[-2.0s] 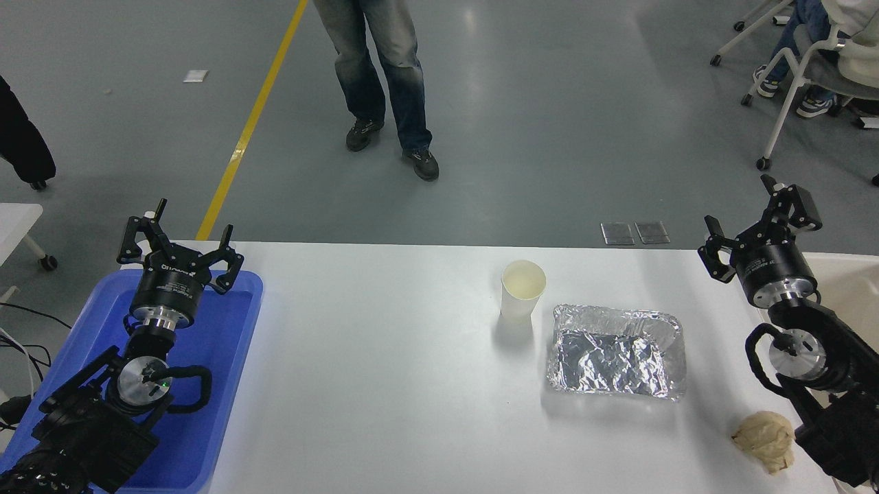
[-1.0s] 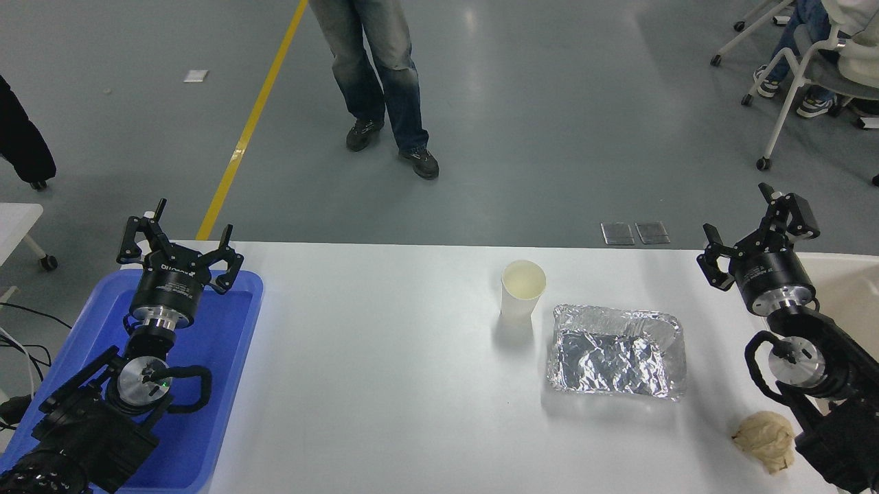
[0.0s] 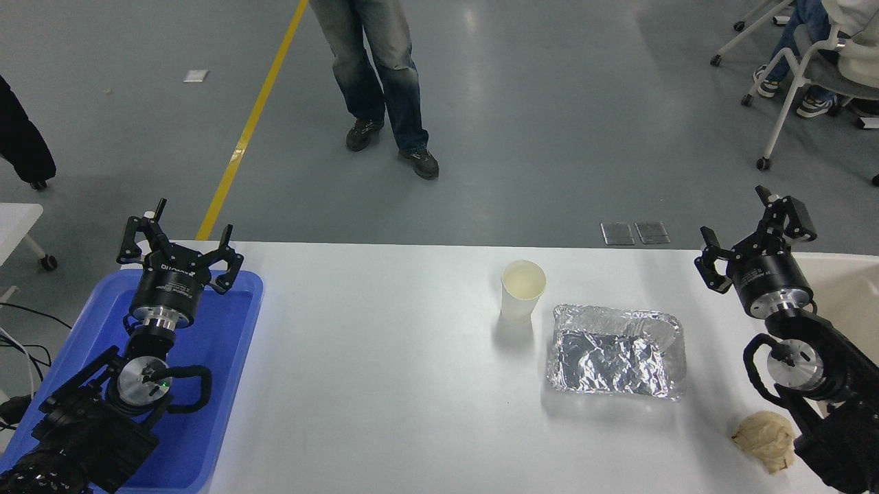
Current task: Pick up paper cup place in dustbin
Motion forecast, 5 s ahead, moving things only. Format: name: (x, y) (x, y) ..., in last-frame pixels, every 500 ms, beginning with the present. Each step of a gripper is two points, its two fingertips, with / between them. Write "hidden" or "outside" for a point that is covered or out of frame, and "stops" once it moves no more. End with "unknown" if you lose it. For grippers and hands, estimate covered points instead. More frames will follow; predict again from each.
robot's right gripper: (753, 188)/(703, 226) (753, 190)/(703, 227) (753, 190)/(704, 229) (819, 127)/(784, 181) (782, 122)/(816, 167) (737, 91)/(799, 115) (669, 181)/(740, 192) (624, 234)/(695, 237) (602, 243)/(669, 246) (559, 236)/(616, 241) (539, 256)/(591, 259)

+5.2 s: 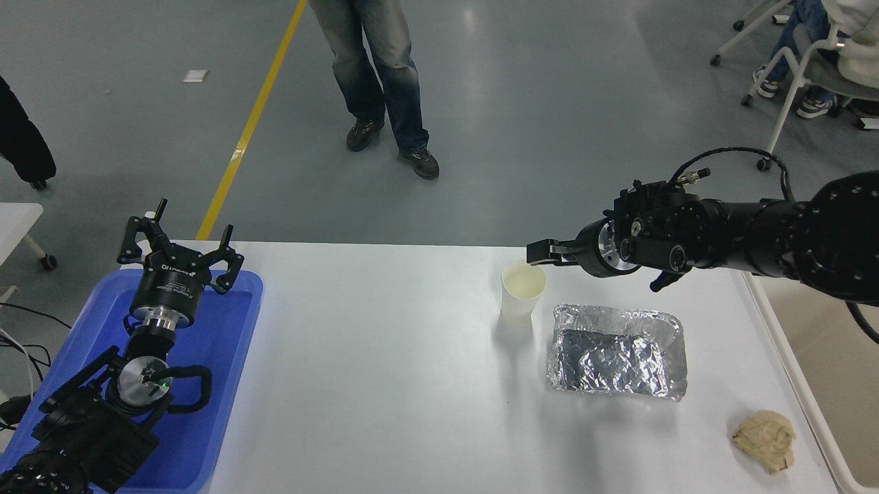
white paper cup: (521, 292) (521, 292) (521, 292) (519, 293) (516, 280) (535, 223) (592, 132) (622, 92) (667, 108) (811, 155) hidden
robot's right gripper: (536, 263)/(586, 266) (525, 275)/(573, 280) (533, 283)/(569, 286) (546, 288)/(548, 288) (538, 283)/(538, 283) (559, 213)/(559, 213) (626, 117)/(626, 117) (658, 74)/(658, 74) (707, 99)/(707, 99) (853, 147)/(853, 147) outside

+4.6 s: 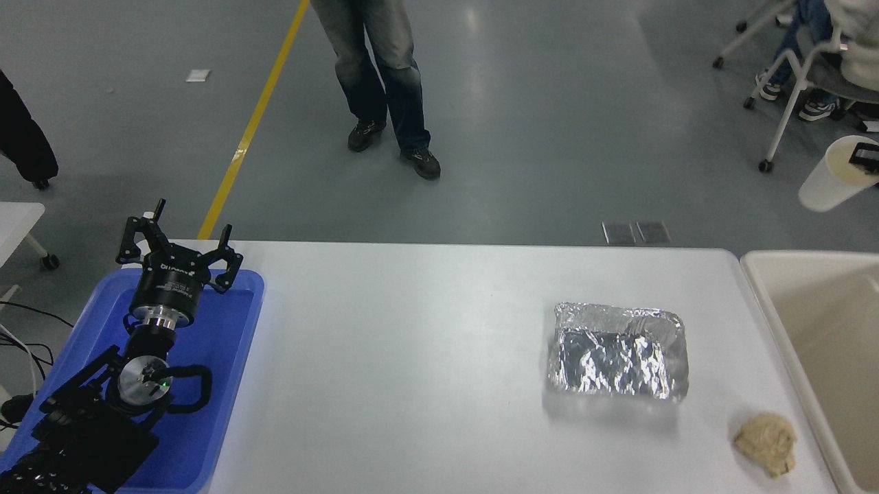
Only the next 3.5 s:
white paper cup: (838, 173) hidden hidden (872, 365) hidden hidden hidden hidden
robot's right gripper: outside outside outside outside (876, 310)/outside (793, 191)/(857, 210) (711, 159)/(775, 172) (679, 220)/(750, 226)

